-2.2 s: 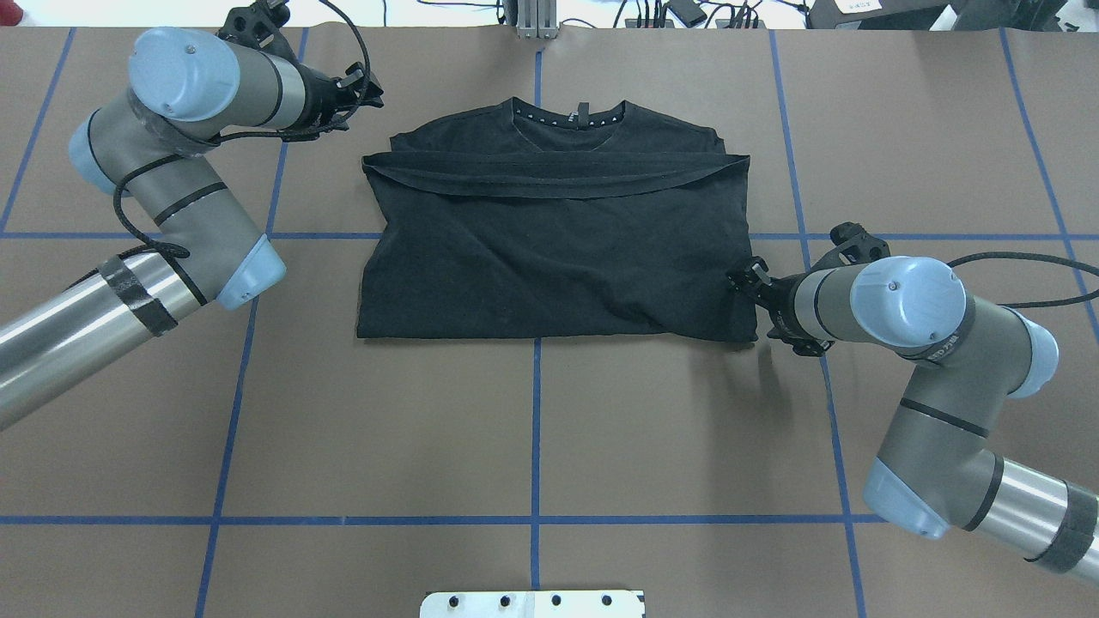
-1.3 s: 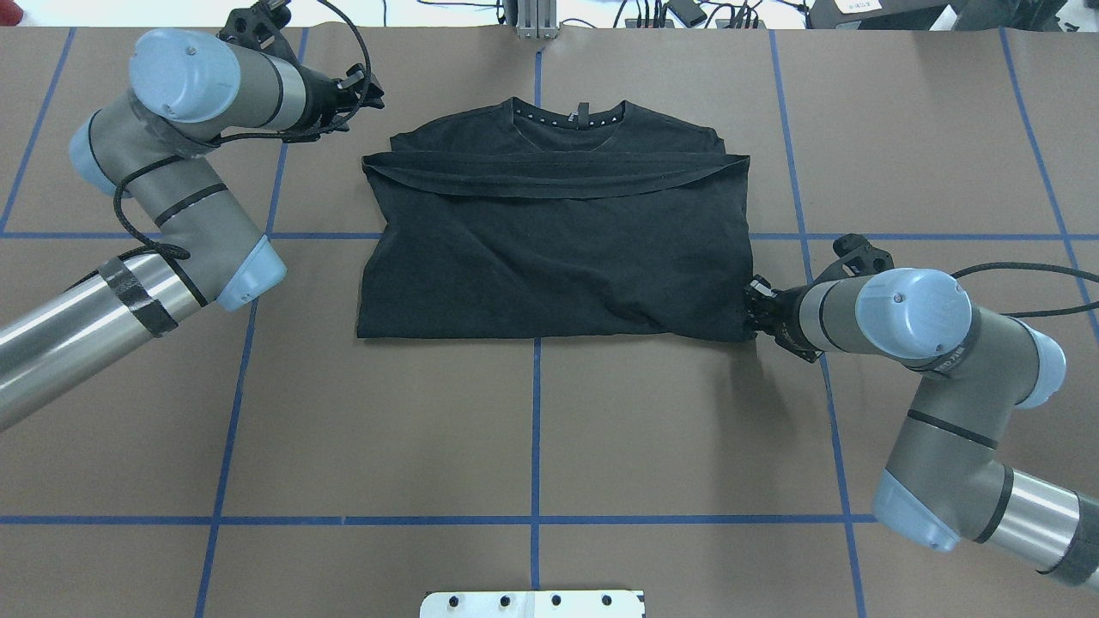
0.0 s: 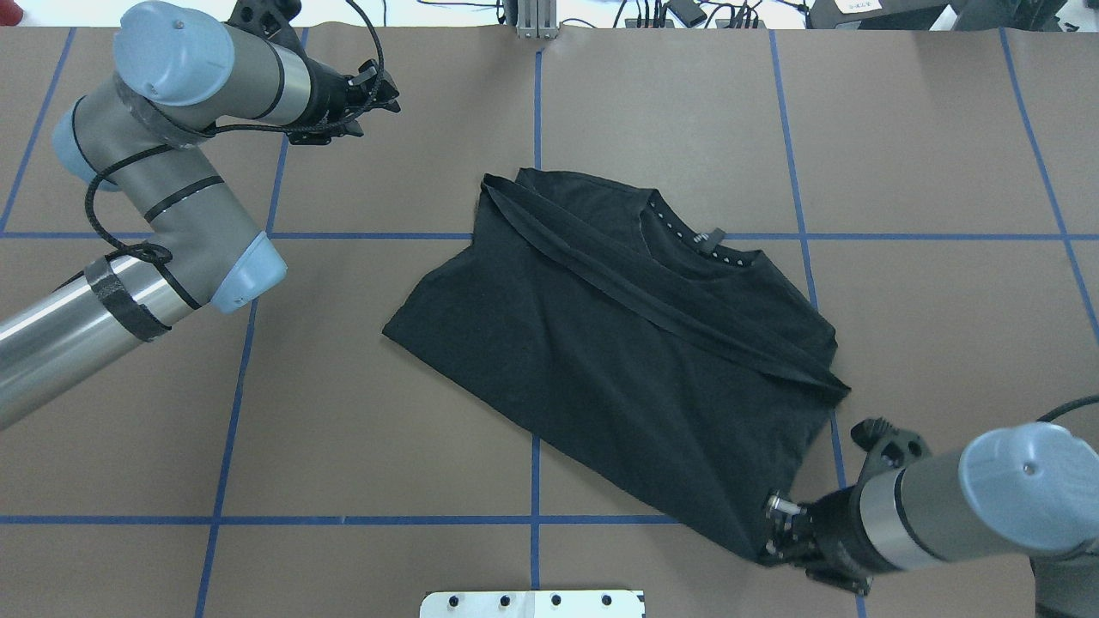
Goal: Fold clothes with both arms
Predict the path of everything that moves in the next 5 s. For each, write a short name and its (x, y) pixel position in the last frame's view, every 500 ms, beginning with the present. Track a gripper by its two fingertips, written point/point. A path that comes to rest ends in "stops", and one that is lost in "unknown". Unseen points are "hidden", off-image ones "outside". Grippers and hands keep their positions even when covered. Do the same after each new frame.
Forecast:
black t-shirt: (639, 343) (653, 397) (653, 397) (653, 397) (653, 397) (638, 390) (611, 376) (587, 349) (571, 298) stops
robot's left gripper: (360, 129)/(394, 107) (375, 171)/(411, 147) (383, 267)/(418, 243) (397, 346)/(429, 327) (400, 366)/(430, 348) (412, 360)/(419, 356) (414, 321)/(415, 321) (424, 175)/(425, 175) (469, 104)/(470, 104) (463, 92)/(491, 78) (386, 152)/(437, 128)
robot's right gripper: (766, 548)/(767, 549) outside (733, 559)/(800, 611) (744, 503)/(806, 559) (744, 499)/(806, 555) (745, 495)/(806, 551) (748, 484)/(809, 541) (756, 465)/(815, 524) (762, 450)/(820, 510) (737, 410)/(790, 468) (699, 406)/(761, 444)

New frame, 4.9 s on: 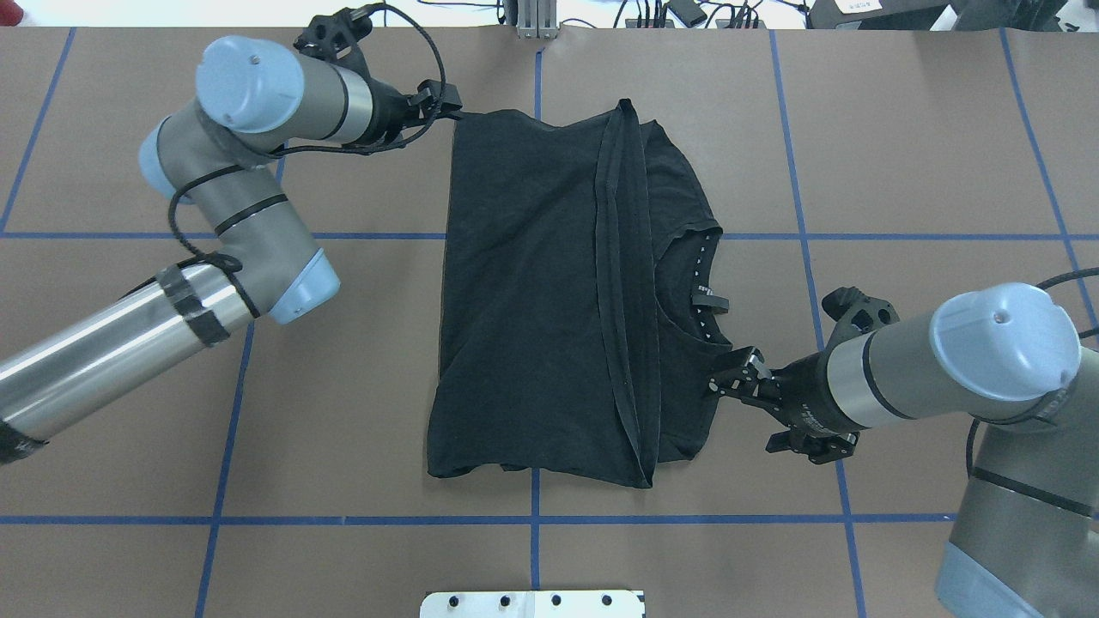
black t-shirt: (568, 297) (568, 297) (568, 297) (568, 297) (568, 297) (568, 297) (574, 301) (580, 309) (586, 318) (591, 326) (592, 328)
robot's left gripper: (403, 139)/(455, 114) (339, 181)/(391, 158) (310, 202)/(362, 183) (312, 211)/(364, 192) (313, 214)/(366, 196) (313, 215)/(366, 197) (316, 220)/(369, 201) stops
robot's right gripper: (708, 398)/(767, 444) (674, 439)/(739, 449) (626, 445)/(678, 437) (621, 445)/(660, 436) (620, 456)/(656, 446) (638, 452)/(639, 452) (671, 432)/(672, 432) (708, 496)/(708, 496) (707, 475)/(726, 476) (667, 435)/(727, 468) (688, 407)/(736, 456)

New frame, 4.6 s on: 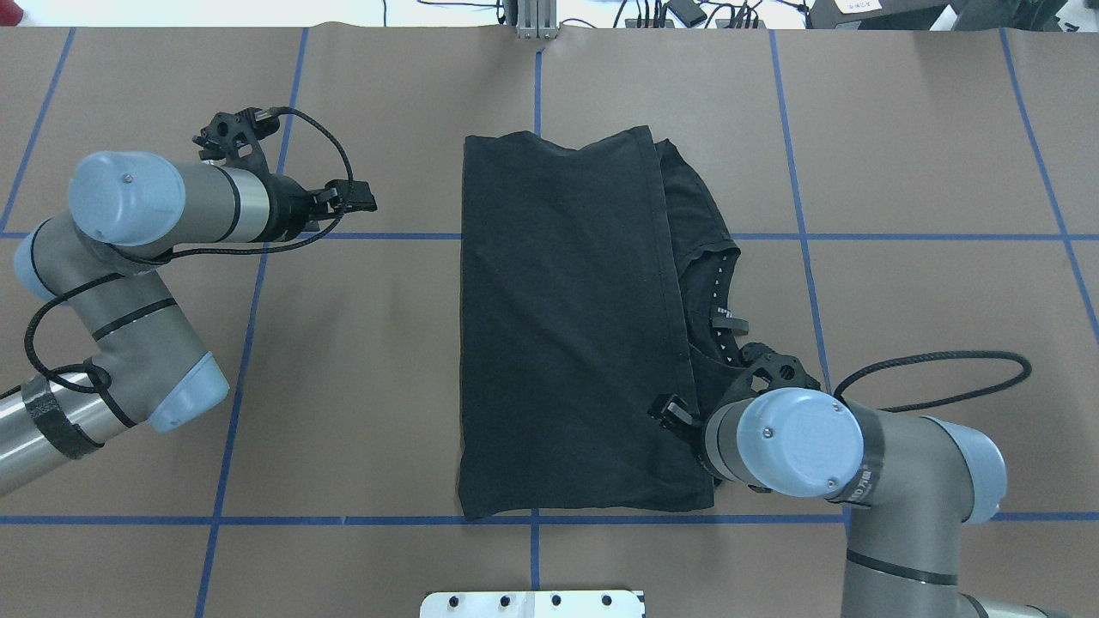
robot's left gripper: (319, 222)/(372, 204) (321, 224)/(374, 206) (322, 225)/(375, 207) (323, 226)/(376, 208) (323, 225)/(376, 207) (323, 225)/(376, 207) (334, 234)/(386, 213) (371, 330)/(419, 299) (428, 444)/(470, 413) (447, 484)/(484, 460) (455, 501)/(487, 481)
robot's right gripper: (668, 426)/(727, 465) (693, 403)/(739, 454) (690, 421)/(733, 473) (688, 439)/(730, 487) (689, 444)/(726, 487) (701, 460)/(709, 469) stops

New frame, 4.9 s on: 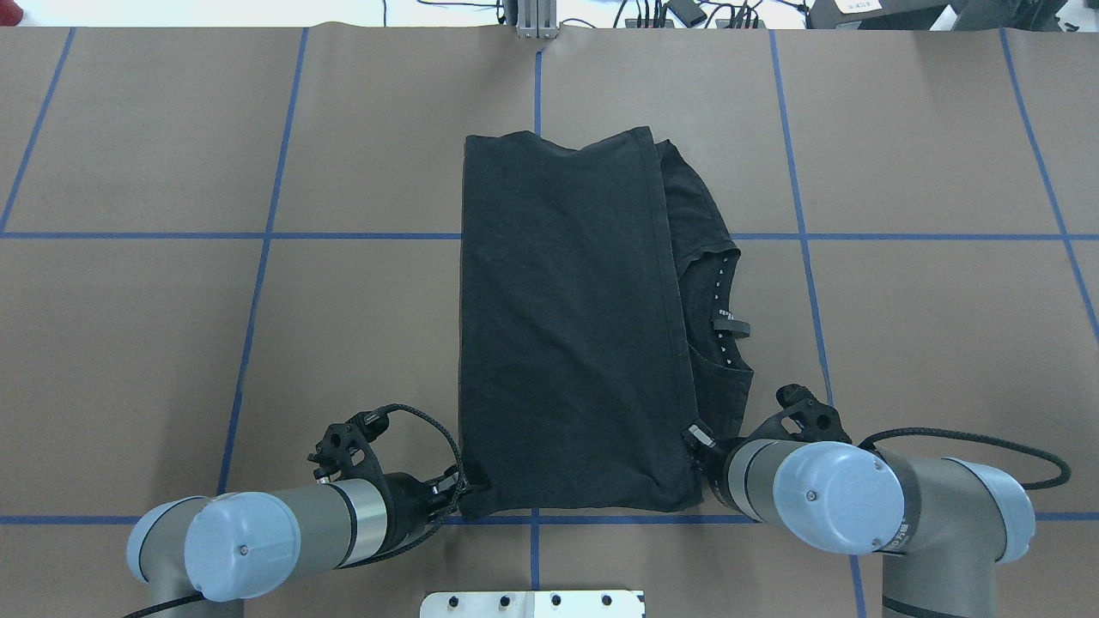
black t-shirt: (592, 328) (592, 328) (592, 328) (592, 328) (598, 352) (598, 315) (601, 281) (594, 253) stops
robot's left gripper: (454, 499)/(487, 478) (457, 504)/(485, 486) (470, 503)/(476, 499) (475, 503)/(475, 502) (482, 517)/(482, 517) (469, 405)/(469, 405) (463, 250)/(463, 250) (441, 163)/(445, 160) (391, 115)/(430, 79) (360, 117)/(409, 88) (199, 149)/(255, 156)
robot's right gripper: (701, 464)/(702, 465) (700, 463)/(701, 465) (700, 462)/(701, 464) (700, 461)/(701, 463) (725, 468)/(726, 470) (744, 406)/(746, 408) (714, 275)/(715, 276) (679, 175)/(681, 177) (661, 107)/(695, 132) (696, 95)/(749, 124) (882, 115)/(948, 126)

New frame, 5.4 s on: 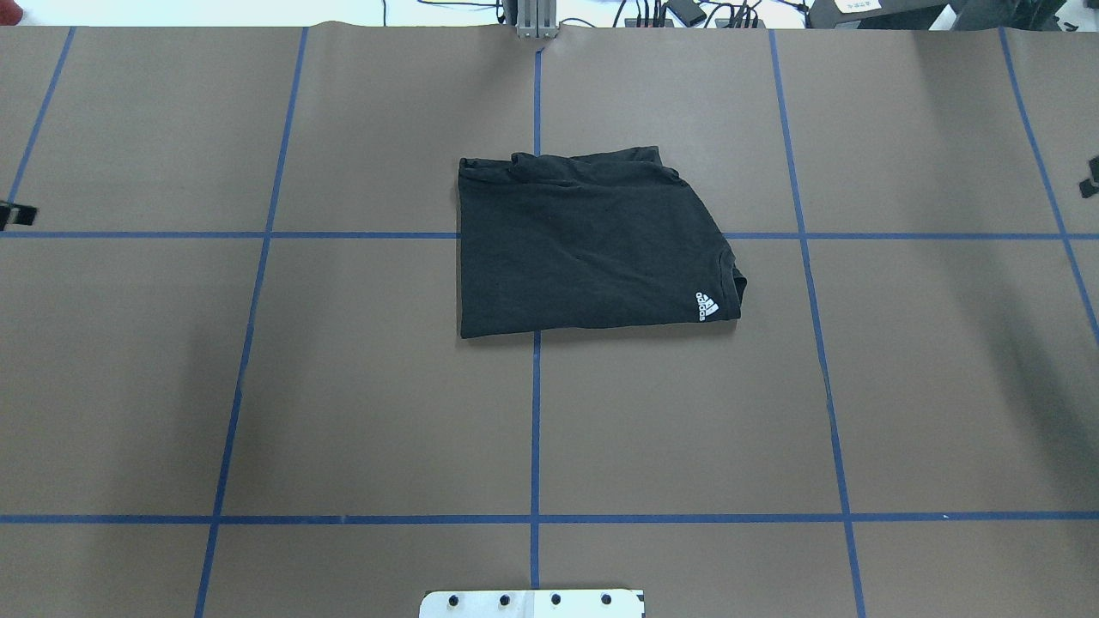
robot's left gripper: outside/(39, 215) outside outside outside outside outside outside outside outside stops
robot's right gripper: (1082, 191)/outside outside outside outside stops

